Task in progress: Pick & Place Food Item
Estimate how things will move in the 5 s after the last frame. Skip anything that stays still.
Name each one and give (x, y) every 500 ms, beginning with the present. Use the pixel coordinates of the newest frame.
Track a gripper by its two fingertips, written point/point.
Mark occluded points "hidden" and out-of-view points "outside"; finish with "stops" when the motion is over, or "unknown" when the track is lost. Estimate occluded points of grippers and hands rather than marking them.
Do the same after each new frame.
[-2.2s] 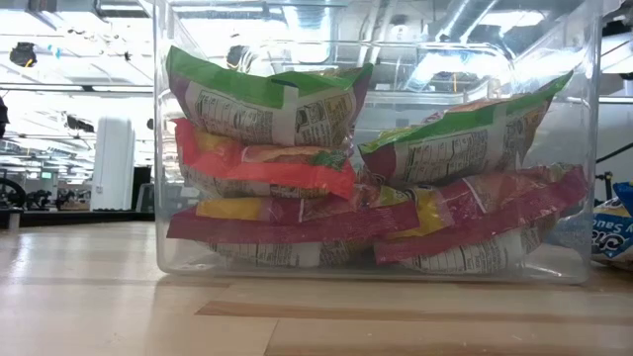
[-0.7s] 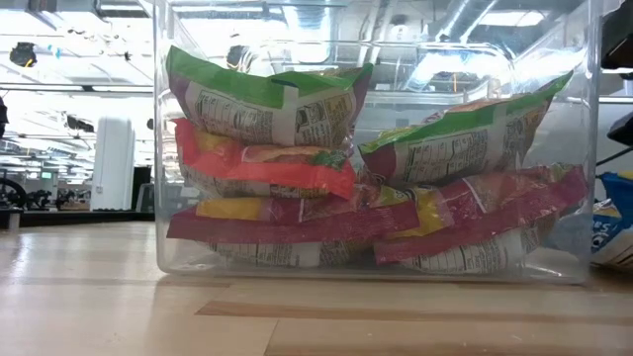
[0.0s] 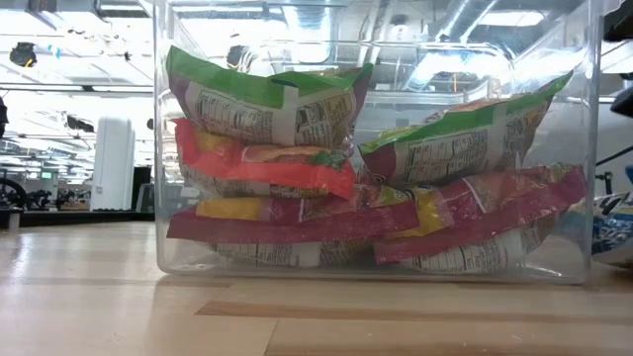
blue ramen packet: (611, 220) (601, 164) (593, 56) hidden hidden (392, 5) (400, 17) (408, 30) (443, 62) (449, 79) (443, 81)
robot's left gripper: outside outside outside outside outside outside (141, 49)/(141, 49) (144, 70)/(144, 70) (147, 85)/(146, 85) (147, 94)/(147, 94) (147, 97)/(147, 96)
robot's right gripper: outside outside outside outside outside outside outside outside (422, 36)/(422, 36) (432, 103)/(431, 103) (419, 8)/(416, 25)

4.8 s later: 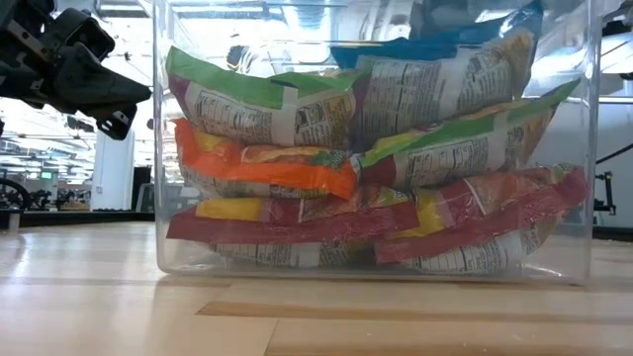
robot's right gripper: (417, 63)/(415, 73) outside outside/(478, 13) (539, 79)/(525, 92) (541, 96)/(527, 106) (527, 85)/(515, 95) stops

